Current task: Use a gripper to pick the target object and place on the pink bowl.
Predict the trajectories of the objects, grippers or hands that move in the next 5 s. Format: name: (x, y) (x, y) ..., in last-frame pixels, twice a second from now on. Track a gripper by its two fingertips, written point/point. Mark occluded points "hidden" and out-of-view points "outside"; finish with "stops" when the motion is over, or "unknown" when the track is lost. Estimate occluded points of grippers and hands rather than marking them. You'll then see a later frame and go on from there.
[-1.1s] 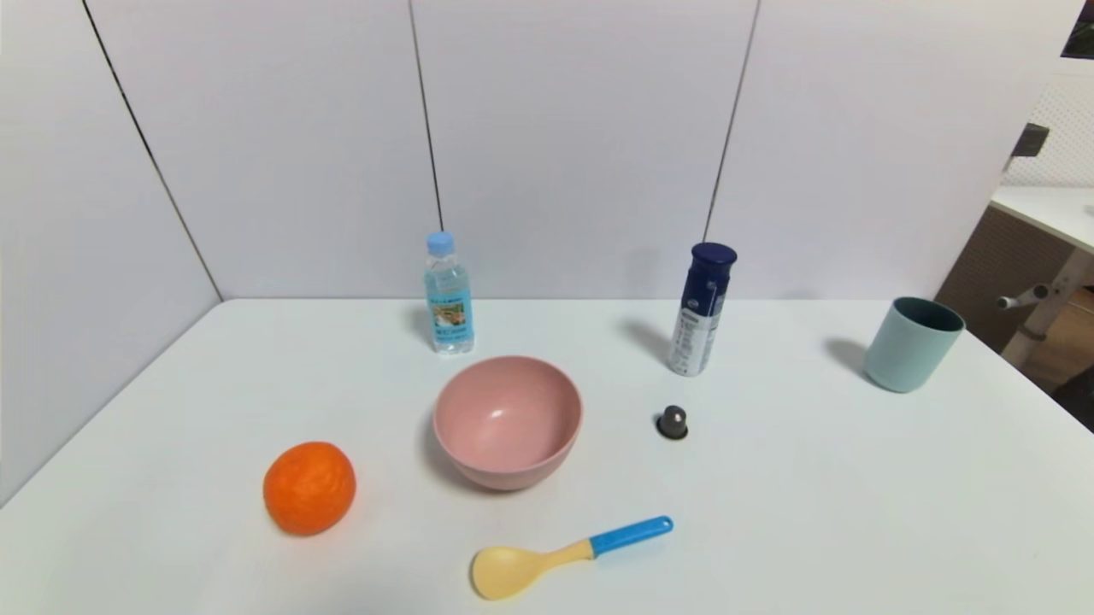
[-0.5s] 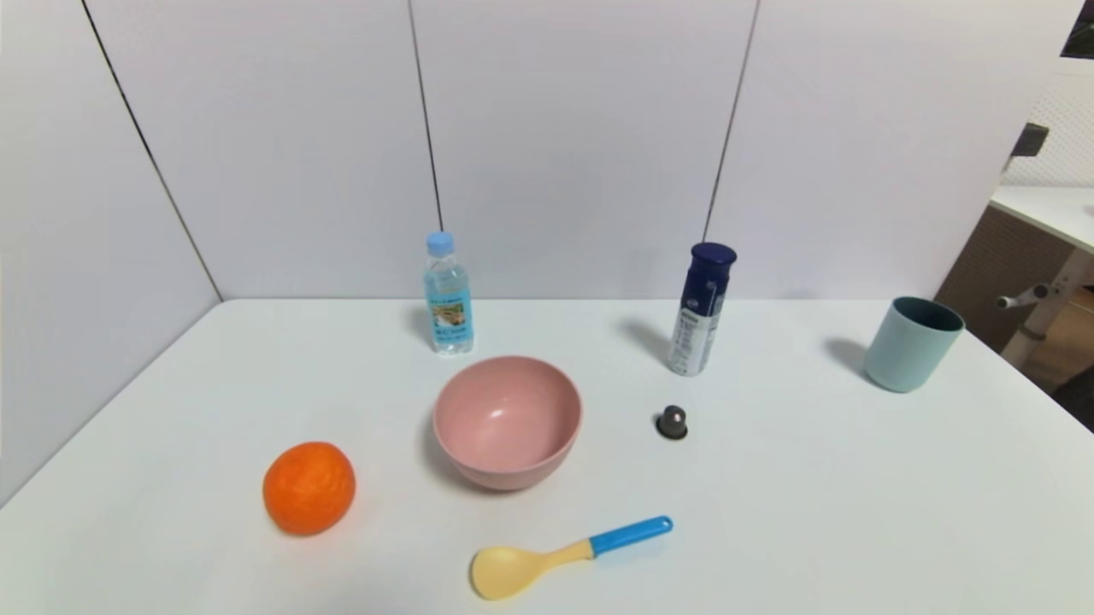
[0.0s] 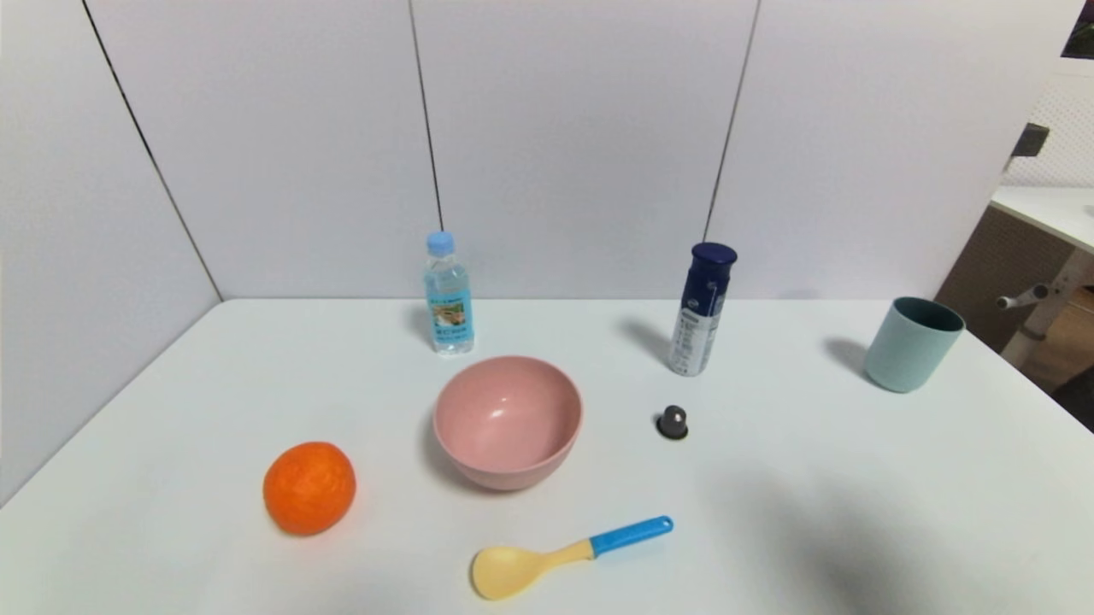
pale teal cup: (913, 343) (913, 343) (913, 343) (913, 343) (913, 343) (913, 343) (921, 330) (930, 291) (864, 275) (759, 269) (620, 331)
robot's right gripper: outside (1004, 168)/outside (923, 280)/(1015, 278) (891, 326)/(975, 323) (876, 341)/(956, 339) (871, 335)/(950, 332) (879, 336)/(930, 334) (888, 294)/(941, 290) (838, 243)/(875, 224) (696, 261)/(722, 215) (553, 362)/(581, 306)

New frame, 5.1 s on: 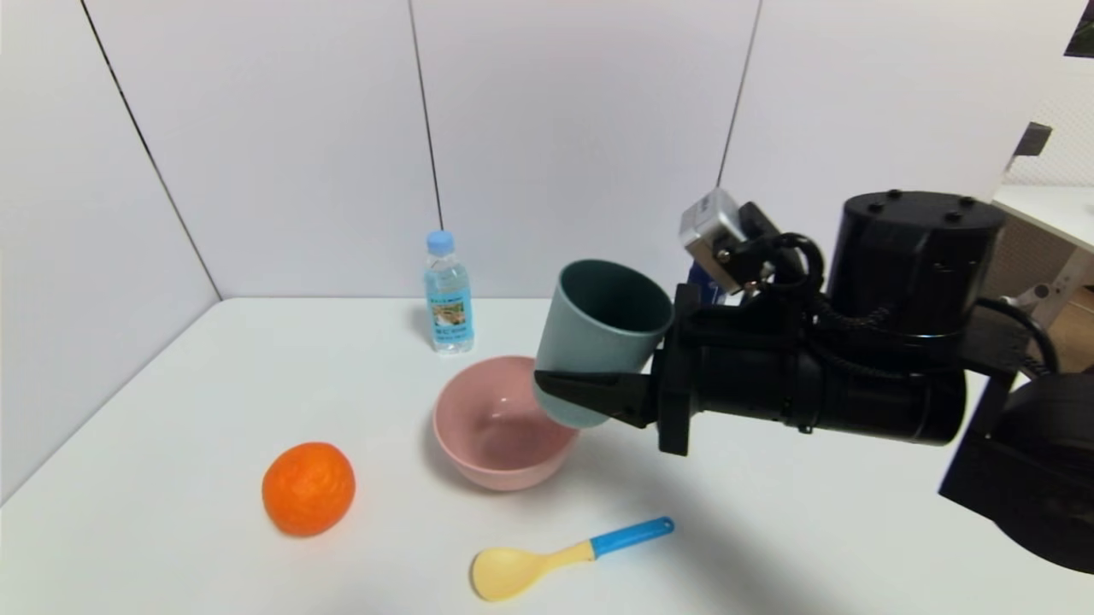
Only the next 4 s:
pale teal cup: (600, 342) (523, 370) (500, 388) (489, 414) stops
robot's right gripper: (541, 370)/(570, 314) (479, 396)/(506, 347) (464, 397)/(496, 342) (468, 347)/(512, 286) (649, 160)/(697, 113) (948, 325)/(1024, 281) (1061, 595)/outside outside outside

